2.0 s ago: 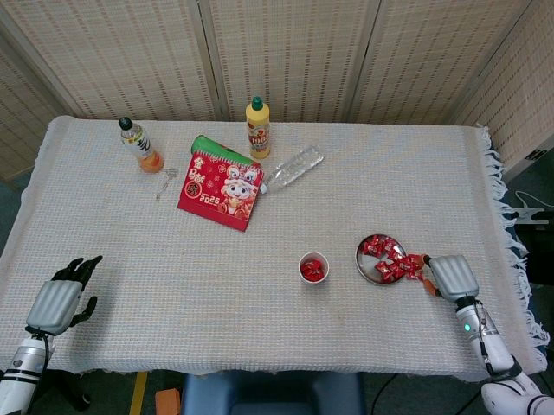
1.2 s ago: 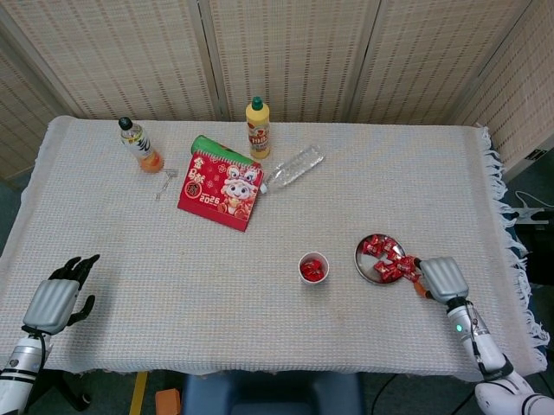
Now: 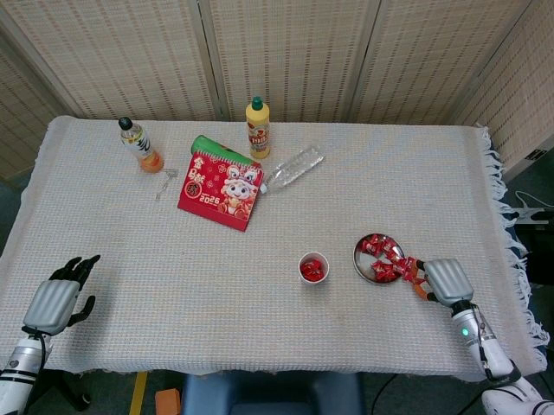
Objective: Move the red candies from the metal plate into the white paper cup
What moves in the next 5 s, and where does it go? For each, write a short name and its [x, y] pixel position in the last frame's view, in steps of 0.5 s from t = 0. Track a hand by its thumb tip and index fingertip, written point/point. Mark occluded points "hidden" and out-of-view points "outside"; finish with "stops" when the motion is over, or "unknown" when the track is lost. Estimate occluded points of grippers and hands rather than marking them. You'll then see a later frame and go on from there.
red wrapped candy: [415, 280] [392, 277] [333, 264] [309, 263] stops
red wrapped candy: [409, 265] hidden [411, 265] [411, 265] [411, 265] [411, 265] [411, 265] [411, 267] [413, 269] [421, 261] [371, 252]
right hand: [415, 285]/[414, 274] [390, 284]/[390, 272] [334, 270]/[331, 260] [316, 269]/[309, 256] [347, 266]/[333, 237] [418, 271]/[409, 242] [417, 275]/[411, 255] [413, 273]/[408, 260] [411, 274]/[408, 263] [420, 266]/[418, 256] [370, 259]/[369, 247]

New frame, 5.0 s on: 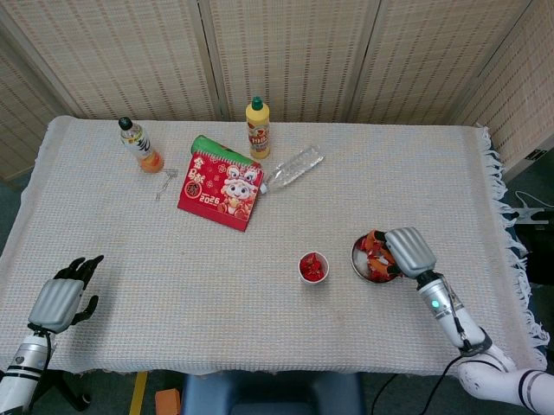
red wrapped candy: [371, 252] [316, 265] [319, 265] [318, 266] [318, 266] [318, 266] [318, 266] [318, 266] [318, 266] [318, 266] hidden
red wrapped candy: [375, 265] [375, 265] [375, 265] hidden [375, 265] [371, 268] [368, 271] [370, 272] [365, 267] [335, 264] [315, 268]
right hand: [370, 259]/[369, 247] [316, 271]/[312, 260] [319, 272]/[310, 255] [343, 262]/[333, 241] [379, 272]/[371, 254] [378, 277]/[371, 262] [372, 278]/[364, 264] [371, 278]/[366, 266] [367, 273]/[362, 261] [337, 270]/[333, 258] [320, 273]/[313, 261]

